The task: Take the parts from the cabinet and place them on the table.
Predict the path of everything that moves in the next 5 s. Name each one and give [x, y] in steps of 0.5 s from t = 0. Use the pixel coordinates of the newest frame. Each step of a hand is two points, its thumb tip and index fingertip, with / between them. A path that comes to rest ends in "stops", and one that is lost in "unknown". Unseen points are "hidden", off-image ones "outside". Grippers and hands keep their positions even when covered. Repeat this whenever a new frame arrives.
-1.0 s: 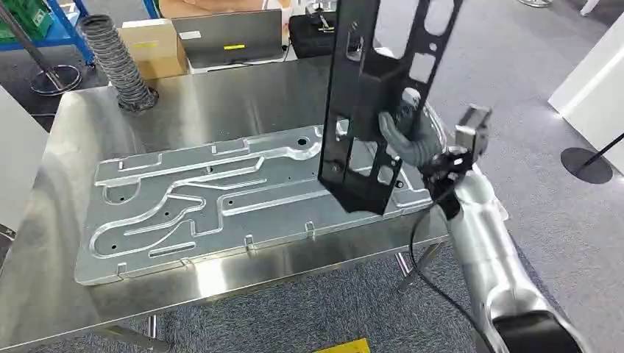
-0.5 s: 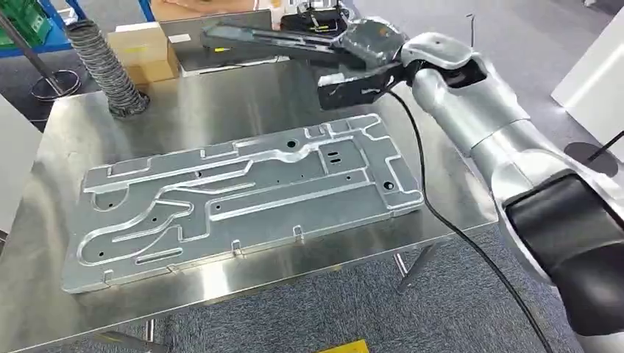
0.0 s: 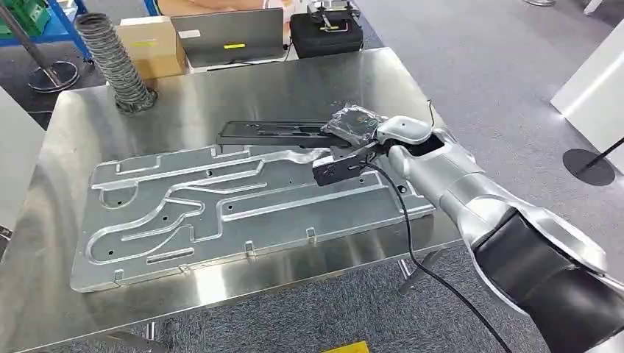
black plastic license plate holder: [318, 136] [343, 152] [360, 159] [363, 150] [364, 137] [363, 115] [362, 94] [357, 75] [353, 56] [335, 44] [343, 43]
right robot hand: [314, 142]/[321, 127] [328, 155]/[323, 135] [334, 161]/[326, 141] [330, 155]/[328, 142] [326, 151]/[329, 143] [324, 150]/[328, 143] [325, 154]/[328, 146] [334, 177]/[336, 163] [343, 200]/[343, 180] outside outside

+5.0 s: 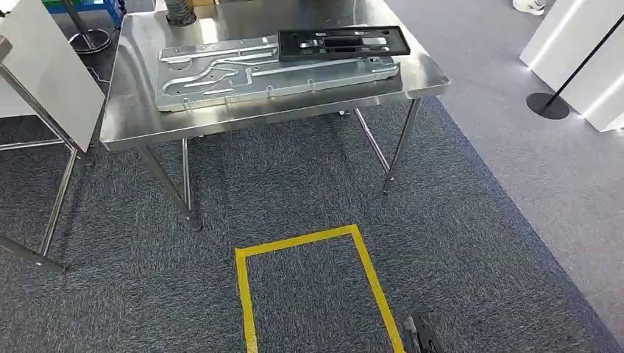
black plastic license plate holder: [343, 43] [342, 41] [346, 40] [376, 41] [432, 50] [455, 49] [454, 40] [450, 31] [443, 28] [403, 15] [358, 8]
robot's right hand: [407, 339] outside outside outside outside outside outside outside outside stops

